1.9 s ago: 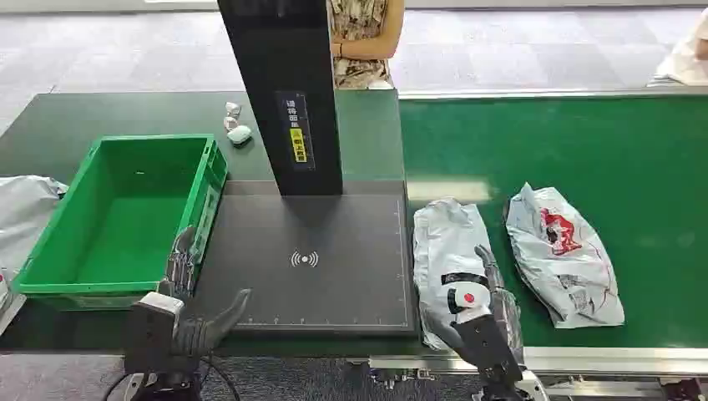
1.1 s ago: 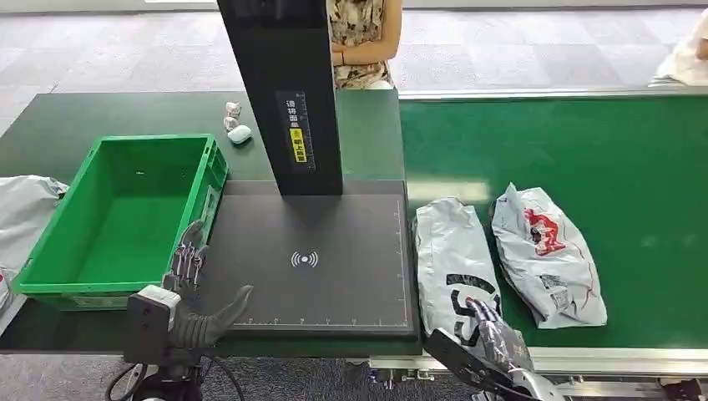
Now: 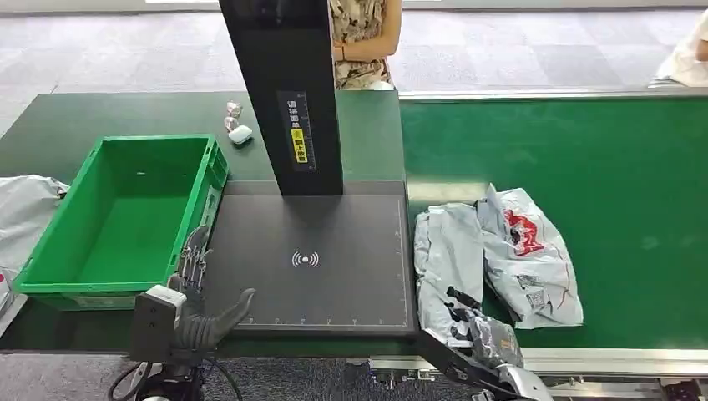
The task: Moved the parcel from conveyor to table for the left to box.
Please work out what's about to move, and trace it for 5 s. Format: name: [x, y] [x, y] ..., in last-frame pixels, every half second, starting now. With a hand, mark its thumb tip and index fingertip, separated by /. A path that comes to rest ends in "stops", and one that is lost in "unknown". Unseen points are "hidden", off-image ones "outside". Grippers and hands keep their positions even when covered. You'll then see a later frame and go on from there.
grey mailer parcel with black lettering: [452, 275] [470, 251] [483, 269] [477, 255] [458, 227] [421, 176] [384, 125] [372, 107] [325, 153] [286, 202] [273, 235]
white mailer parcel with red logo and label: [529, 260] [517, 260] [506, 260] [495, 260] [484, 260] [476, 260] [467, 259] [458, 259] [453, 260] stops
left robot hand: [252, 290]/[206, 227] [251, 294]/[204, 229] [256, 295]/[207, 229] [256, 293]/[208, 227] [258, 291]/[209, 225] [261, 289]/[213, 222] [263, 287]/[217, 219] [265, 286]/[219, 218] [263, 282]/[216, 216] [255, 278]/[205, 215] [244, 277]/[191, 215]
right robot hand: [451, 323]/[449, 295] [503, 284]/[529, 259] [544, 271]/[571, 230] [532, 246]/[548, 206] [505, 200]/[515, 165] [457, 120]/[467, 99] [410, 40]/[420, 32] [388, 10]/[391, 8] [321, 59]/[308, 43] [272, 123]/[260, 89] [262, 176]/[265, 127]

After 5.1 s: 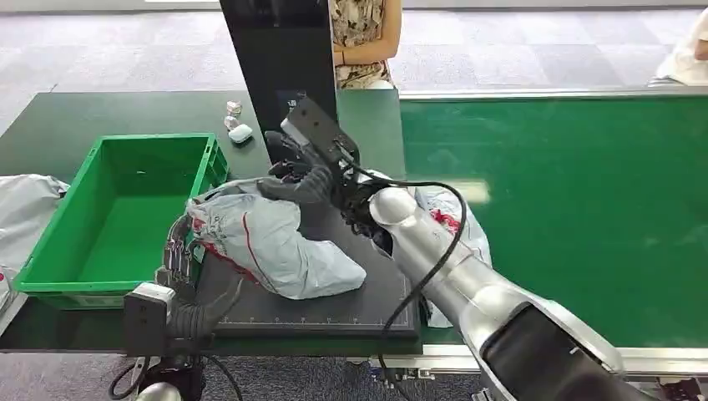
grey mailer parcel with black lettering: [271, 241] [266, 254] [271, 268] [314, 284] [335, 280] [349, 272] [259, 243] [143, 209] [55, 187] [78, 214] [101, 242]
plain grey mailer parcel: hidden hidden hidden hidden hidden [706, 225] [706, 233] [705, 243] [703, 251] [698, 254] [694, 257]
left robot hand: [242, 277]/[188, 215] [239, 289]/[182, 230] [243, 306]/[191, 242] [276, 339]/[263, 246] [289, 322]/[287, 245] [297, 293]/[299, 242] [214, 277]/[211, 235] [109, 265]/[99, 228] [24, 255]/[9, 222] outside outside
right robot hand: [260, 186]/[265, 134] [366, 222]/[387, 169] [453, 253]/[486, 200] [467, 268]/[500, 217] [468, 270]/[500, 220] [464, 267]/[495, 220] [468, 274]/[499, 227] [474, 283]/[505, 234] [479, 290]/[510, 241] stops

